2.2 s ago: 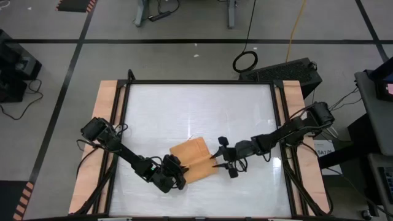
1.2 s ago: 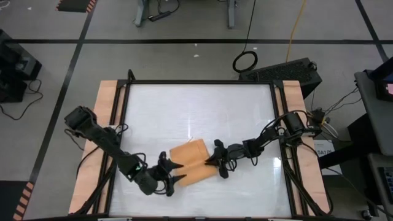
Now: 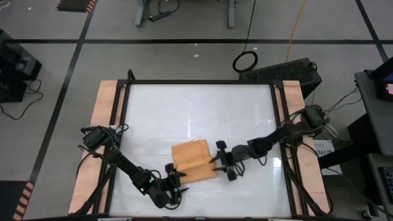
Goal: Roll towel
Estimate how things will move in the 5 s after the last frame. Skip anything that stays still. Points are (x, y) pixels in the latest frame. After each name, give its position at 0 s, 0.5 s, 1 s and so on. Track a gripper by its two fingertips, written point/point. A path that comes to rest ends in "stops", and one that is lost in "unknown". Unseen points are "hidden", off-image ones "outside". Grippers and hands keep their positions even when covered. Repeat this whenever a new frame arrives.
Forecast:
orange towel: (194, 161) (194, 161) (194, 162) (194, 162) (194, 162) (194, 165) (193, 162) (191, 161) (190, 162) (187, 164) (182, 162)
robot's left gripper: (186, 176)/(188, 189) (186, 176)/(188, 189) (186, 176)/(188, 189) (187, 176)/(189, 190) (183, 176)/(183, 186) (184, 179)/(184, 181) (184, 174)/(184, 175) (180, 173)/(180, 174) (176, 172)/(176, 173) (174, 177)/(174, 178) (168, 168)/(168, 169)
robot's right gripper: (210, 169)/(208, 163) (217, 182)/(212, 170) (212, 178)/(208, 166) (211, 178)/(207, 166) (211, 176)/(208, 168) (209, 175)/(209, 174) (208, 166)/(208, 165) (207, 163)/(207, 163) (205, 160)/(205, 160) (201, 166)/(201, 166) (197, 159)/(197, 159)

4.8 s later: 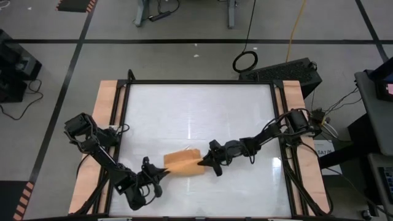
orange towel: (184, 162) (179, 161) (177, 162) (176, 162) (175, 163) (177, 165) (183, 166) (188, 163) (189, 161) stops
robot's left gripper: (169, 171)/(170, 172) (167, 166)/(167, 167) (166, 167)/(166, 167) (165, 166)/(166, 168) (165, 173)/(167, 176) (154, 168)/(157, 172) (162, 159)/(165, 163) (168, 151)/(170, 156) (178, 173)/(179, 179) (184, 174)/(185, 187) (183, 169)/(184, 182)
robot's right gripper: (198, 164)/(198, 163) (198, 157)/(198, 155) (202, 166)/(199, 156) (189, 163)/(189, 160) (184, 162)/(184, 162) (187, 167)/(187, 167) (194, 174)/(194, 174) (197, 170)/(197, 169) (203, 168)/(203, 164) (211, 182)/(209, 169) (206, 176)/(204, 161)

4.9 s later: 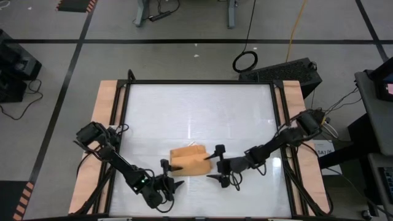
orange towel: (190, 161) (190, 160) (189, 160) (189, 160) (190, 163) (191, 164) (192, 170) stops
robot's left gripper: (183, 169)/(184, 182) (182, 166)/(184, 179) (176, 162)/(178, 174) (175, 166)/(176, 174) (177, 174)/(177, 174) (176, 172)/(176, 173) (179, 173)/(179, 175) (177, 172)/(177, 173) (178, 169)/(178, 171) stops
robot's right gripper: (207, 176)/(205, 160) (203, 172)/(202, 157) (204, 172)/(202, 157) (202, 169)/(201, 159) (203, 169)/(203, 168) (204, 168)/(204, 167) (206, 174)/(206, 173) (205, 173)/(205, 171) (207, 171)/(208, 167) (209, 172)/(209, 161) (197, 170)/(197, 170)

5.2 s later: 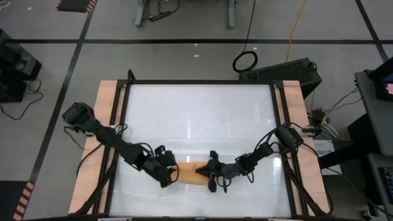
robot's left gripper: (176, 166)/(177, 170) (184, 163)/(185, 171) (184, 162)/(185, 166) (184, 164)/(185, 168) (187, 161)/(187, 165) (181, 156)/(182, 160) (186, 148)/(186, 152) (189, 144)/(190, 147) (181, 142)/(181, 142) (169, 142)/(169, 143) (166, 141)/(166, 141)
robot's right gripper: (196, 171)/(196, 171) (196, 171)/(196, 171) (196, 172)/(196, 172) (196, 168)/(196, 168) (195, 164)/(196, 164) (195, 165)/(195, 165) (207, 155)/(207, 155) (234, 143)/(234, 143) (239, 145)/(239, 145) (240, 144)/(240, 144) (243, 142)/(243, 142)

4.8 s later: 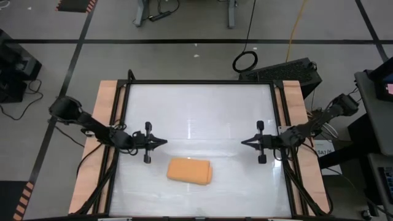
robot's left gripper: (168, 143)/(168, 143) (163, 138)/(163, 138) (158, 136)/(158, 136) (153, 134)/(153, 134) (153, 127)/(153, 127) (154, 127)/(154, 127) (154, 132)/(154, 132) stops
robot's right gripper: (241, 143)/(241, 143) (247, 143)/(247, 143) (250, 139)/(250, 139) (248, 135)/(248, 135) (248, 136)/(248, 136) (248, 136)/(248, 136) (246, 137)/(246, 137) (248, 134)/(248, 134) (247, 132)/(247, 132) stops

